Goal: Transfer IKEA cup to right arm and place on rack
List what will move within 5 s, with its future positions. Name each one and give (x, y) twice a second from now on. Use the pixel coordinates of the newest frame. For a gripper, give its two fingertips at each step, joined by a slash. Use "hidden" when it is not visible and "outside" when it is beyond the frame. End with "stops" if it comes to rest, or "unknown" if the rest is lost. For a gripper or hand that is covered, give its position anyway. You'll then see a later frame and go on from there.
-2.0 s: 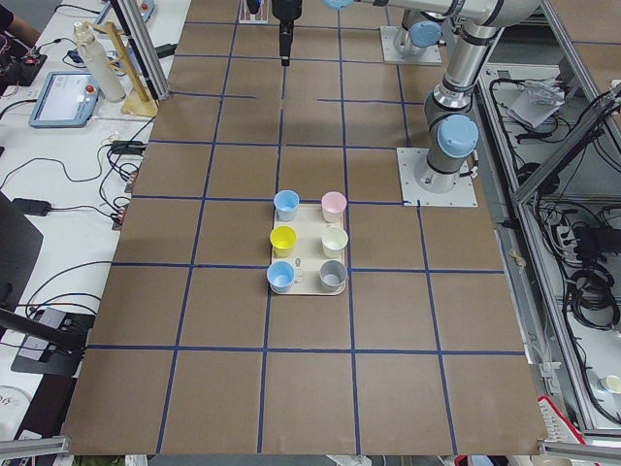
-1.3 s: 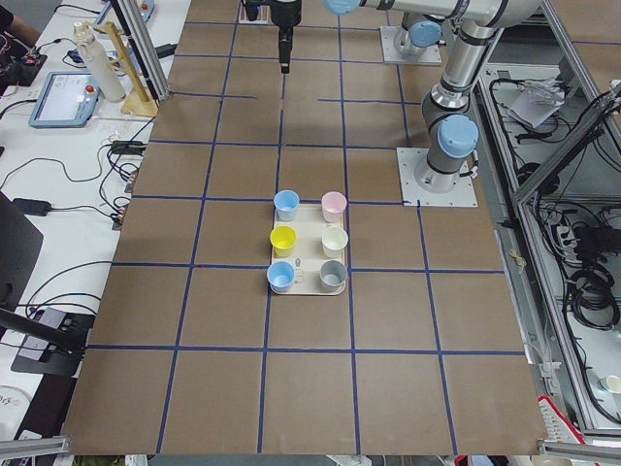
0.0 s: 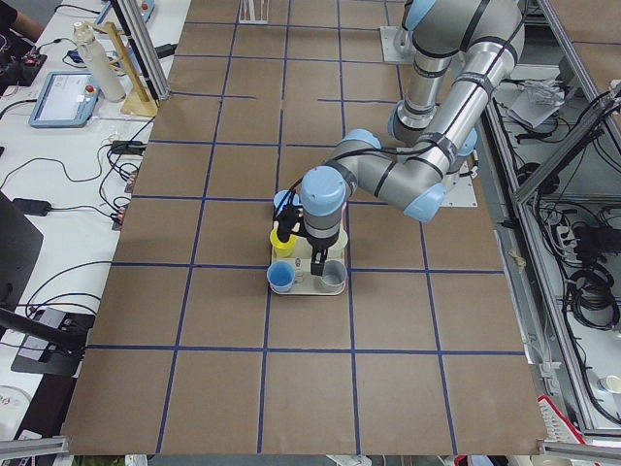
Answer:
grey cup: (333, 276) (333, 276) (333, 276) (333, 276) (333, 276) (333, 276) (333, 276) (333, 266) (335, 249) (336, 236) hidden
robot's left gripper: (319, 268)/(324, 237) (325, 296)/(332, 265) (326, 302)/(332, 272) (327, 304)/(333, 275) (330, 300)/(334, 276) (332, 293)/(334, 281) (333, 288)/(334, 284) (335, 284)/(335, 284) (338, 275)/(338, 274) (325, 223)/(325, 222) (298, 131)/(298, 130)

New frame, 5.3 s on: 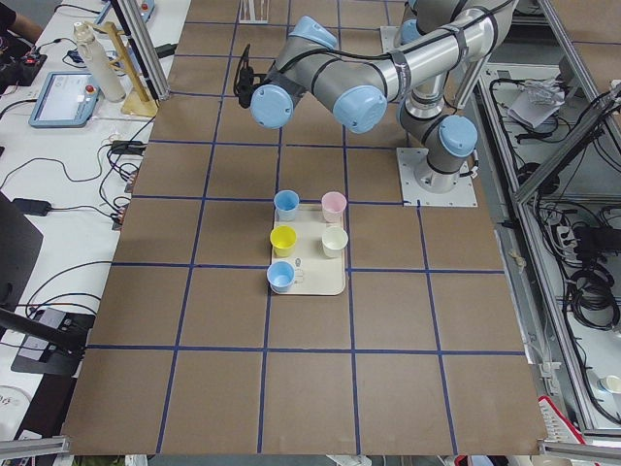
robot's left gripper: (288, 82)/(288, 82) (290, 43)/(290, 42) (308, 10)/(308, 9) outside outside outside outside outside outside (308, 18)/outside (305, 39)/(299, 8)

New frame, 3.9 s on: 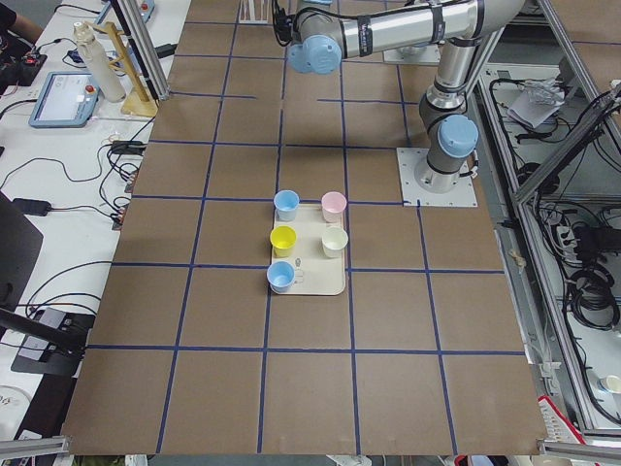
robot's left gripper: outside (309, 15)/outside (306, 36)/(300, 5) (299, 71)/(292, 40) (284, 103)/(279, 76) (272, 91)/(271, 70) (276, 64)/(276, 44) (291, 67)/(291, 48) (291, 69)/(290, 50) (290, 74)/(290, 54) (290, 75)/(291, 54)

